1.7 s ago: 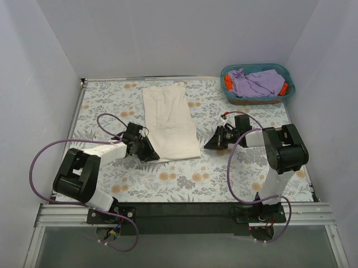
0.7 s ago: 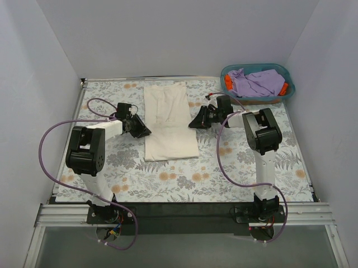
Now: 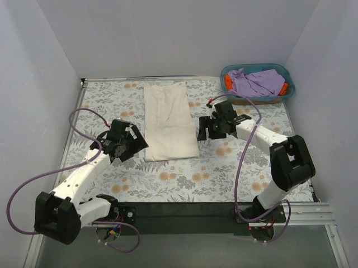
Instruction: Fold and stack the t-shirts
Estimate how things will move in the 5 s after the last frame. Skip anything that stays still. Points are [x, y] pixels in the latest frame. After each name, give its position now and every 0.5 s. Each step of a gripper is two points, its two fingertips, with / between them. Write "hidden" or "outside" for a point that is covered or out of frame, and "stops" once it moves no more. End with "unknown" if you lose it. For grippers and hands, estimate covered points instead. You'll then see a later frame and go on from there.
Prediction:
robot's left gripper: [133, 154]/[146, 145] [128, 166]/[143, 156] [138, 169]/[146, 161] [141, 167]/[147, 160] [146, 163]/[152, 154] [147, 162]/[152, 154] [147, 161]/[151, 156] [149, 159]/[150, 158] [149, 160]/[150, 159] stops
robot's right gripper: [199, 139]/[210, 138] [204, 152]/[222, 152] [203, 153]/[220, 154] [201, 156]/[216, 155] [200, 157]/[215, 155] [200, 157]/[215, 156] [199, 157]/[214, 157] [195, 159]/[209, 161] [196, 154]/[205, 159] [191, 155]/[198, 160] [192, 155]/[196, 160]

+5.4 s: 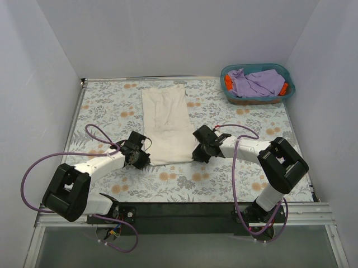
cream t-shirt: [167, 126] [166, 125] [164, 137] [163, 150] [163, 149] [162, 147] [161, 145] [161, 143] [161, 142] stops
robot's left gripper: [148, 163]/[149, 162] [147, 158]/[148, 158] [147, 159]/[149, 158] [143, 182]/[145, 181] [140, 171]/[142, 170] [140, 159]/[141, 158] [137, 150]/[138, 149] [137, 147]/[138, 145] [135, 143]/[136, 142] [137, 140]/[138, 139] [135, 139]/[138, 136]
robot's right gripper: [194, 158]/[195, 158] [195, 152]/[195, 153] [192, 154]/[193, 154] [197, 174]/[197, 174] [188, 151]/[189, 151] [182, 136]/[183, 136] [181, 127]/[182, 127] [177, 120]/[177, 120] [176, 119]/[176, 119] [180, 123]/[180, 123] [179, 121]/[183, 121]

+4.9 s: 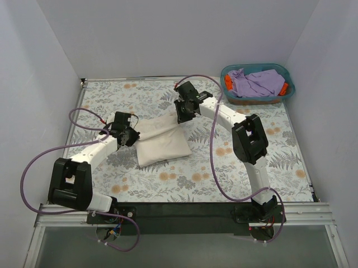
robot's left gripper: [136, 138]/[137, 137] [126, 132]/[140, 122] [136, 136]/[144, 133] [137, 137]/[140, 135] [133, 134]/[141, 128] [140, 129]/[145, 125] [143, 132]/[146, 129] [140, 128]/[147, 121] [145, 147]/[148, 144] [146, 153]/[147, 152] [142, 154]/[143, 152]
robot's right gripper: [179, 122]/[182, 121] [181, 118]/[189, 116] [178, 122]/[184, 118] [177, 121]/[181, 119] [182, 115]/[185, 115] [157, 121]/[159, 121] [171, 119]/[174, 121] [177, 115]/[180, 117] [150, 135]/[151, 136] [158, 151]/[158, 151] [158, 148]/[158, 148]

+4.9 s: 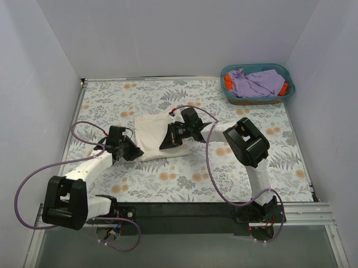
robot's left gripper: [142, 154]/[144, 152] [141, 160]/[142, 159] [140, 160]/[141, 159] [134, 149]/[137, 146] [138, 131]/[140, 129] [133, 131]/[141, 124] [129, 136]/[144, 127] [156, 140]/[171, 140] [173, 151]/[185, 154] [181, 153]/[185, 154] [180, 155]/[182, 155]
robot's right gripper: [159, 148]/[159, 148] [156, 158]/[156, 158] [174, 150]/[174, 150] [178, 140]/[179, 140] [173, 115]/[173, 115] [186, 121]/[187, 122] [196, 131]/[207, 132] [216, 143]/[233, 144] [222, 147]/[240, 150] [220, 150]/[238, 154] [205, 147]/[219, 154]

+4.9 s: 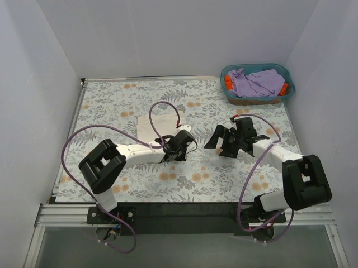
cream t-shirt: [162, 137] [163, 138] [189, 137] [219, 135] [241, 134] [255, 133] [264, 133] [267, 133] stops
robot's left gripper: [180, 155]/[182, 155] [181, 155]/[182, 155] [180, 152]/[185, 153] [138, 133]/[156, 128] [123, 145]/[143, 139] [123, 145]/[142, 140] [122, 144]/[142, 137] [118, 137]/[138, 129] [89, 128]/[110, 116] [75, 134]/[97, 122] [84, 131]/[105, 119]
robot's right gripper: [205, 147]/[219, 154] [183, 141]/[194, 148] [183, 148]/[184, 148] [229, 141]/[229, 141] [272, 139]/[272, 139] [281, 138]/[281, 138] [285, 141]/[286, 141] [289, 127]/[302, 135] [288, 111]/[311, 124] [292, 123]/[317, 137] [286, 118]/[312, 128]

